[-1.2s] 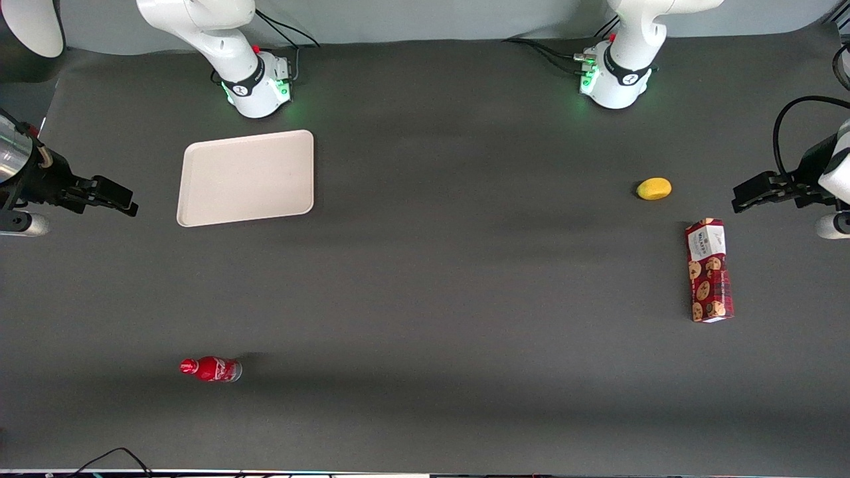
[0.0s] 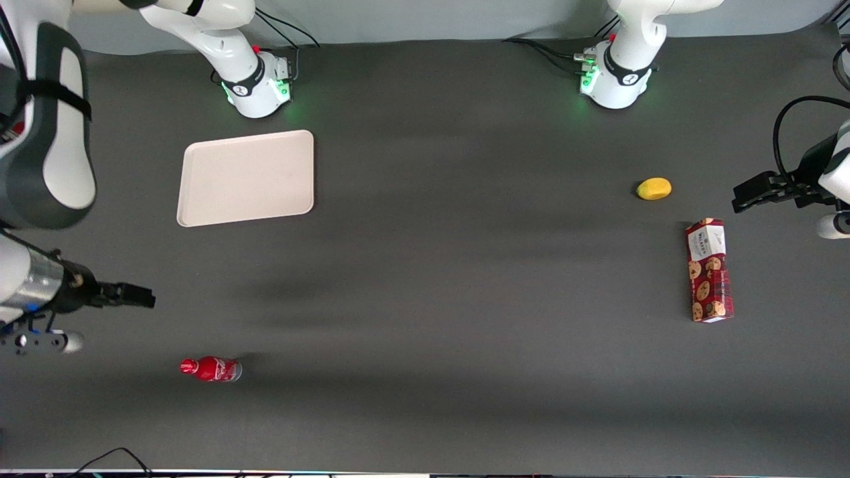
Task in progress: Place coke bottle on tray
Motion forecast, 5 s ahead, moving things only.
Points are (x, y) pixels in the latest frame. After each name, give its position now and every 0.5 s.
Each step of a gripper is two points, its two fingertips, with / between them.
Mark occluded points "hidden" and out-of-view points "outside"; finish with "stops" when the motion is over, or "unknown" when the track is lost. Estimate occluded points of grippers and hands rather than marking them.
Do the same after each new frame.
red coke bottle: (212, 369) (212, 369) (212, 369) (212, 369) (218, 368) (215, 359) (180, 310) (171, 265) (177, 226) (183, 188) (180, 178)
gripper: (105, 300)/(152, 301) (148, 347)/(191, 347) (170, 366)/(210, 364) (175, 369)/(215, 367) (193, 369)/(211, 368) (196, 365)/(211, 365) (147, 318)/(164, 317) (128, 242)/(145, 240) (145, 192)/(160, 189) (157, 172)/(170, 170) (153, 170)/(166, 167)

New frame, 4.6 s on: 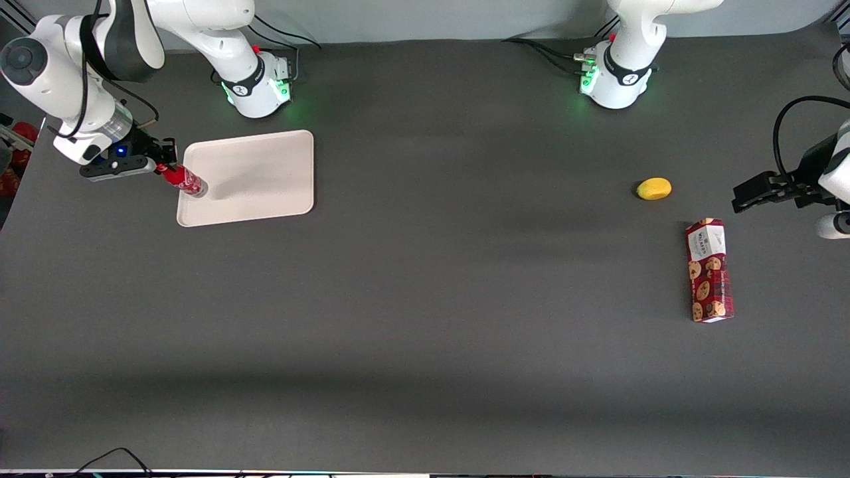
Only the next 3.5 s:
gripper: (161, 172)/(174, 169) (152, 169)/(165, 167) (156, 173)/(168, 170) (153, 175)/(170, 171) (134, 176)/(168, 170) (97, 184)/(138, 177) (70, 200)/(119, 196) (79, 227)/(130, 225)

